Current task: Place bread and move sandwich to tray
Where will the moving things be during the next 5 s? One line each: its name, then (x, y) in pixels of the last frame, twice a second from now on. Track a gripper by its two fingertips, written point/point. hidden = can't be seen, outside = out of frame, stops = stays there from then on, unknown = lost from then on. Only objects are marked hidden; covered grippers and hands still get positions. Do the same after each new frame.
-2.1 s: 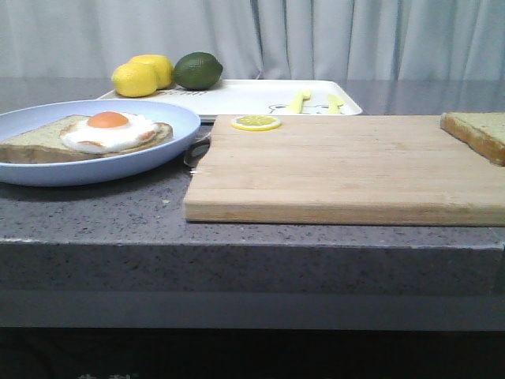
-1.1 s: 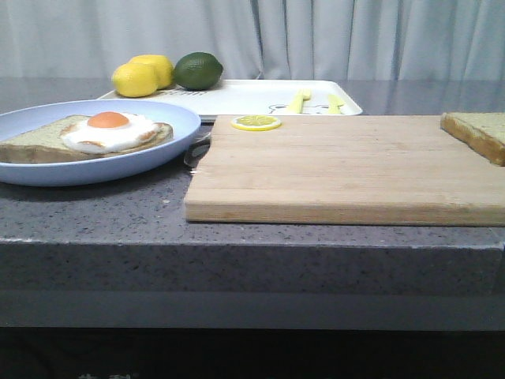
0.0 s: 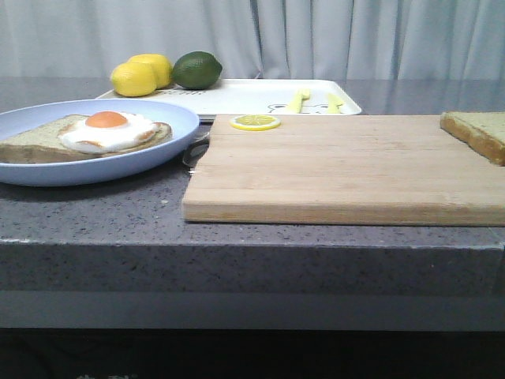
plain bread slice: (499, 136) (499, 136) (499, 136) (499, 136) (499, 136) (499, 136) (496, 136) (465, 84) (397, 38) (152, 19) (63, 48)
robot's right gripper: outside outside outside outside outside outside outside outside outside outside (148, 26)/(153, 37)

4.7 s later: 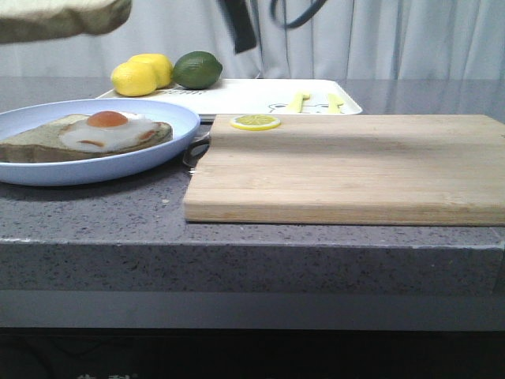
plain bread slice: (52, 11) (66, 67) (67, 104) (69, 113) stops
robot's left gripper: outside outside outside outside outside outside outside outside outside outside outside/(11, 130)
robot's right gripper: outside (163, 65)/(169, 75) (161, 75)/(172, 93) (170, 68)/(187, 98) (258, 3)/(280, 19) outside outside outside outside stops

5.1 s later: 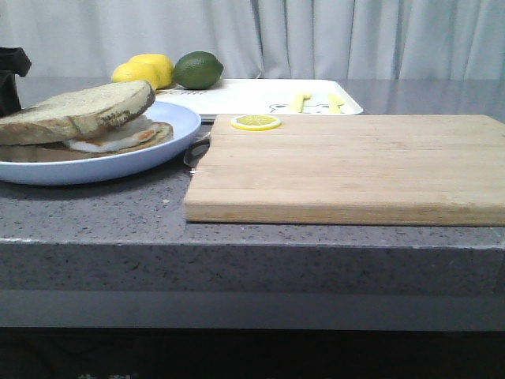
plain bread slice: (71, 112) (75, 92) (102, 14) (169, 47) (213, 69) (216, 71) (219, 74) stops
light blue plate: (77, 142) (82, 121) (116, 45) (177, 69) (217, 85) (220, 89) (223, 92) stops
bread slice with fried egg: (84, 140) (89, 120) (117, 43) (179, 70) (220, 88) (222, 89) stops
robot's left gripper: outside/(11, 130) outside outside (133, 41)/(134, 40) (156, 81)/(158, 79) (145, 74)/(165, 59) (145, 29)/(145, 29) outside (79, 26)/(79, 26) outside outside

